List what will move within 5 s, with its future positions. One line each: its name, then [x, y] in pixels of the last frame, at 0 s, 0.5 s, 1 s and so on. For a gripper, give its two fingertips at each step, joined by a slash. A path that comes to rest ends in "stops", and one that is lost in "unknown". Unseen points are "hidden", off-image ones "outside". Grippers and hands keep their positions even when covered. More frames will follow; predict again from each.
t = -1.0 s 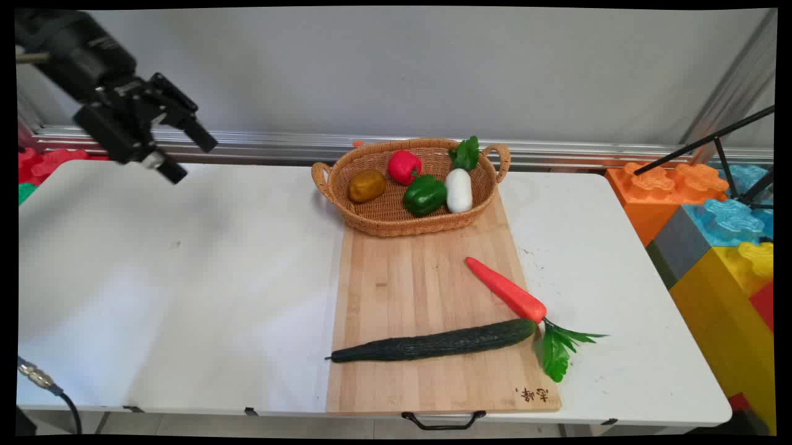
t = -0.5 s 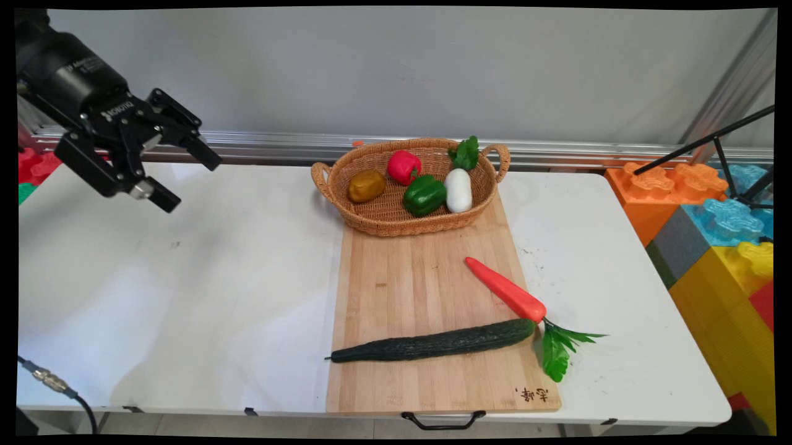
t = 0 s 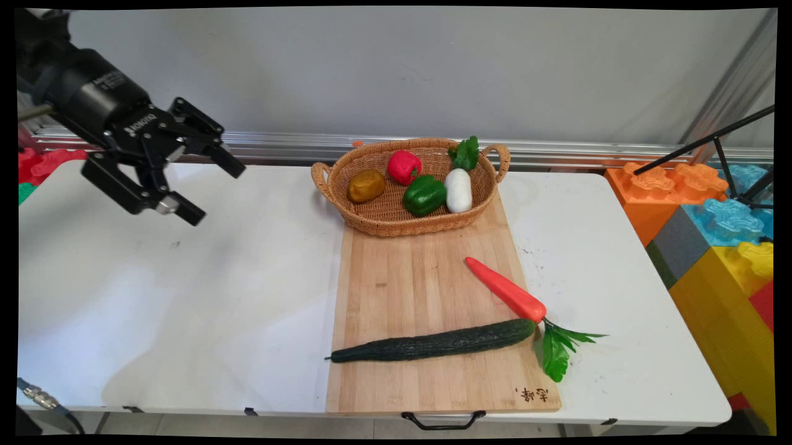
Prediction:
dark green cucumber: [433, 344] [433, 344] [433, 344] [433, 344] [433, 344] [433, 344] [433, 344] [434, 343] [438, 329] [436, 257] [435, 185]
black robot gripper: [199, 220]/[240, 172] [291, 223]/[317, 172] [374, 247]/[387, 190] [401, 299]/[403, 239] [418, 336]/[416, 279] [435, 354]/[429, 302] [450, 363]/[441, 315] [457, 358]/[450, 326] [461, 340]/[455, 314] [455, 267]/[450, 243] [450, 194]/[445, 173]

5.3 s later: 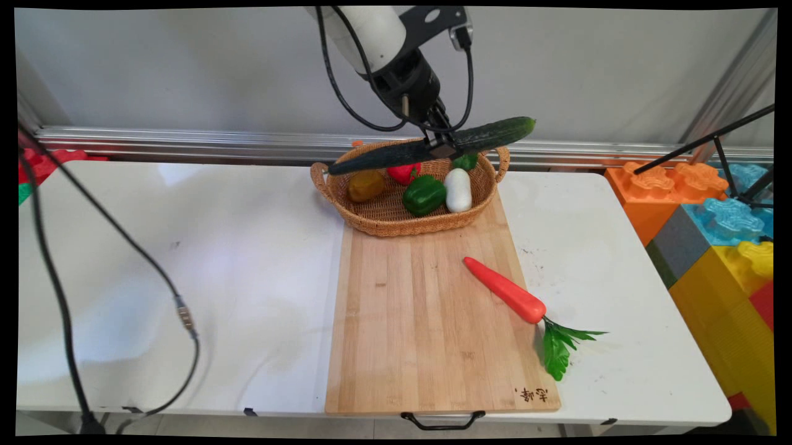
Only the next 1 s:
dark green cucumber: [434, 147] [436, 172] [437, 198]
black robot gripper: [447, 155]/[442, 135] [445, 179]/[441, 159] [443, 203]/[439, 184]

